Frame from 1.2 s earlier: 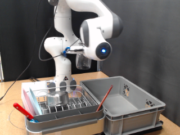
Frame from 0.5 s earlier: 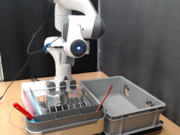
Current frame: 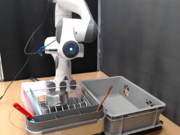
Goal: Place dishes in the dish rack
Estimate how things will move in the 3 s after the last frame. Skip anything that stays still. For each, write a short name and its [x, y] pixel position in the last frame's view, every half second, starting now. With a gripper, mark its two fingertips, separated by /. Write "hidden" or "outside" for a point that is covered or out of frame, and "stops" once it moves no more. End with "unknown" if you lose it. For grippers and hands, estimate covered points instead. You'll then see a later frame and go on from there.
clear plastic cup: [63, 60] [63, 64] [62, 69] [62, 73] [62, 77] [62, 80] [62, 82]
robot gripper: [57, 55]/[70, 56] [57, 60]/[69, 60] [56, 64]/[69, 65] [56, 69]/[69, 69] [56, 72]/[69, 73] [56, 76]/[69, 76] [56, 78]/[69, 78]

